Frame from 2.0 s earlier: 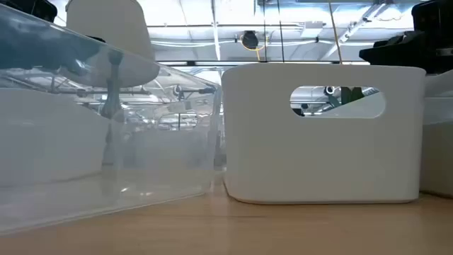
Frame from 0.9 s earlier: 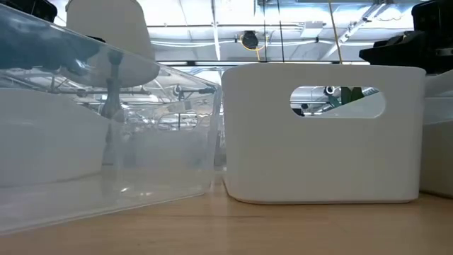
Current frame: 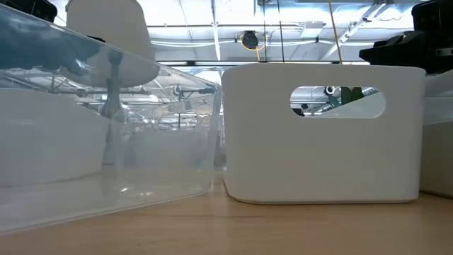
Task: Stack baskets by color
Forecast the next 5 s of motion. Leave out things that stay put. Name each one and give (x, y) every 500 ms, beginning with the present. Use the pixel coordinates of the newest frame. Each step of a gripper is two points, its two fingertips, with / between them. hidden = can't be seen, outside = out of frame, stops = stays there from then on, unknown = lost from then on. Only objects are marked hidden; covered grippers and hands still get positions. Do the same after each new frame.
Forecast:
robot's right gripper: (364, 60)/(364, 60) (364, 60)/(364, 60) (364, 60)/(364, 60) (364, 60)/(364, 60) (363, 45)/(363, 45) (353, 15)/(353, 15) (328, 7)/(328, 7) (357, 50)/(357, 50) (396, 81)/(396, 81) (413, 95)/(405, 97) (436, 111)/(416, 111)

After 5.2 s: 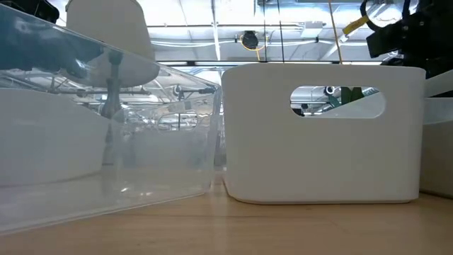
white plastic basket: hidden hidden hidden hidden (330, 120) (327, 110) (324, 103) (323, 101) (321, 99) (320, 96) (319, 93)
robot's left gripper: (105, 48)/(103, 47) (105, 48)/(103, 47) (105, 48)/(103, 46) (105, 47)/(103, 46) (107, 38)/(104, 35) (124, 20)/(112, 7) outside outside (265, 20)/(258, 26) (273, 54)/(262, 64) (268, 63)/(265, 66)
robot's right gripper: (436, 115)/(417, 115) (440, 128)/(424, 126) (440, 130)/(439, 129) (430, 115)/(430, 115) (399, 93)/(399, 93) (392, 91)/(392, 91) (378, 89)/(378, 89) (377, 89)/(377, 89) (376, 88)/(376, 88) stops

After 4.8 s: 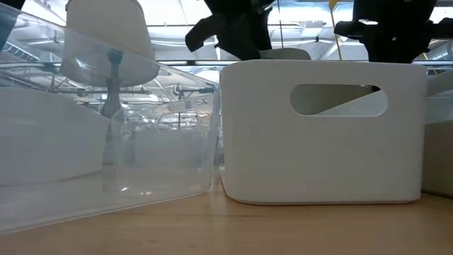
white plastic basket: (320, 96) (316, 88) (303, 72) (293, 73) (270, 59) (250, 54) (239, 61) (235, 69) hidden hidden hidden
robot's left gripper: (270, 61)/(263, 68) (266, 64)/(266, 64) (269, 60)/(268, 61) (268, 63)/(267, 63) (256, 48)/(256, 49) (238, 39)/(238, 39) (230, 55)/(230, 55) (232, 51)/(232, 51) (238, 39)/(238, 39) (241, 87)/(241, 87) (241, 97)/(241, 97)
robot's right gripper: (373, 88)/(372, 88) (368, 87)/(366, 86) (350, 67)/(333, 61) outside/(328, 4) outside outside (350, 20)/(344, 19) (341, 46)/(338, 40) (343, 36)/(340, 33) (346, 39)/(342, 36) (348, 42)/(344, 39)

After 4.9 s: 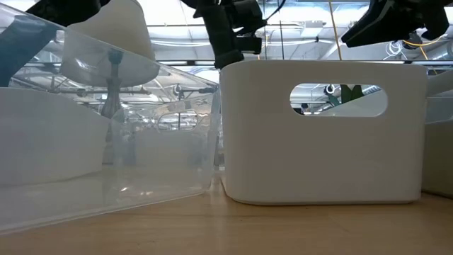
robot's left gripper: (240, 97)/(240, 97) (242, 99)/(242, 99) (241, 107)/(241, 107) (241, 111)/(241, 111) (241, 111)/(242, 112) (244, 111)/(245, 111) (243, 126)/(243, 126) (243, 138)/(244, 138) (248, 136)/(248, 136) (248, 136)/(248, 136) (256, 87)/(256, 87)

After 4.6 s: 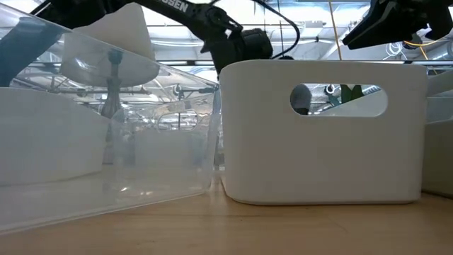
clear plastic basket: (173, 142) (173, 142) (173, 142) (173, 142) (173, 142) (173, 142) (173, 142) (173, 142) (173, 142) (177, 132) (177, 98)
robot's left gripper: (249, 131)/(250, 131) (257, 79)/(257, 79) (249, 61)/(250, 60) (188, 49)/(188, 48) (164, 24)/(164, 22) (177, 60)/(176, 58) (196, 94)/(196, 92) (204, 122)/(205, 123) (212, 136)/(210, 139) (212, 121)/(212, 121) (202, 67)/(202, 67)
robot's right gripper: (350, 44)/(345, 41) (359, 34)/(350, 37) outside/(364, 5) outside outside outside outside outside outside outside outside

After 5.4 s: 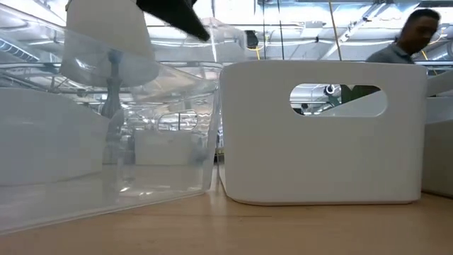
clear plastic basket: (189, 62) (218, 51) (228, 64) (234, 63) (239, 62) (269, 58) (313, 58) (322, 76) (321, 98) (316, 115) (316, 117)
robot's left gripper: (208, 36)/(208, 36) (239, 32)/(238, 32) (245, 54)/(245, 54) (243, 53)/(242, 53) (243, 52)/(242, 52) (254, 32)/(253, 40) outside (202, 43)/(204, 47) (210, 57)/(211, 59) (215, 55)/(217, 56) (215, 55)/(217, 56)
robot's right gripper: outside outside outside (281, 32)/(271, 31) (279, 45)/(276, 45) (289, 43)/(288, 43) (320, 36)/(320, 36) (323, 53)/(323, 53) (321, 87)/(320, 87) (318, 103)/(318, 103) (318, 105)/(318, 105)

